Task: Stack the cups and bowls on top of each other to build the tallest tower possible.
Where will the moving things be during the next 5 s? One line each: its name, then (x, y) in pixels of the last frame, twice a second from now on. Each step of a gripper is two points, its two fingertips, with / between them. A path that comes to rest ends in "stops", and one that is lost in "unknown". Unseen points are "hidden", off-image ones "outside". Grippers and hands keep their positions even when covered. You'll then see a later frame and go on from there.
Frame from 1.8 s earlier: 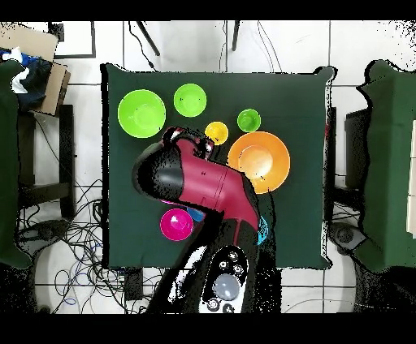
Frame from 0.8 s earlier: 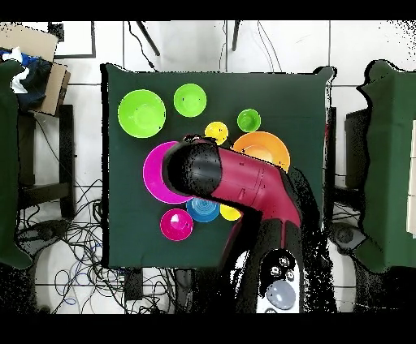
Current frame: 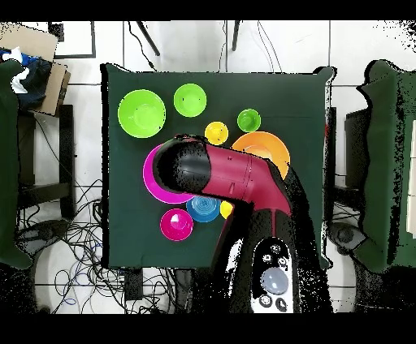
gripper: (196, 141)/(210, 146) (197, 141)/(212, 146) (198, 138)/(213, 142) (198, 132)/(213, 136) (199, 122)/(214, 126) (201, 113)/(215, 117) (203, 107)/(217, 111) (203, 101)/(217, 104) (202, 94)/(216, 97) (208, 90)/(222, 92) (209, 88)/(223, 90)

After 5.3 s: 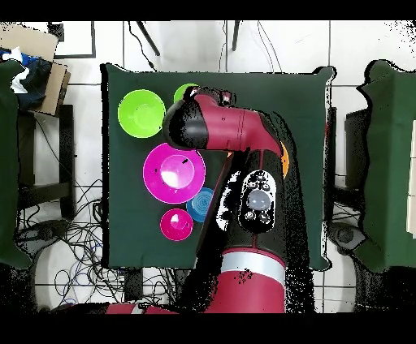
gripper: (209, 86)/(223, 89) (209, 86)/(223, 89) (211, 84)/(225, 87) (209, 85)/(223, 87) (208, 85)/(221, 87) (215, 89)/(229, 92) (226, 97)/(240, 100) (225, 101)/(239, 105) (234, 117)/(248, 122) (232, 143)/(246, 148) (222, 146)/(236, 150)

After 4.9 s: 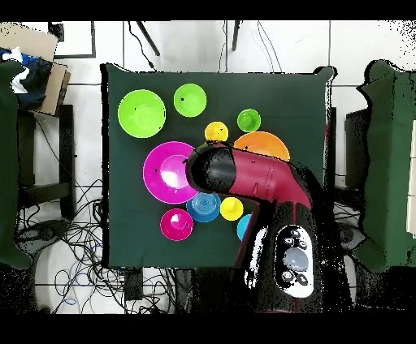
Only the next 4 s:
gripper: (224, 146)/(238, 151) (219, 145)/(232, 149) (218, 146)/(231, 151) (211, 147)/(225, 151) (202, 148)/(215, 152) (200, 151)/(214, 154) (203, 150)/(217, 153) (199, 141)/(212, 143) (185, 127)/(199, 129)

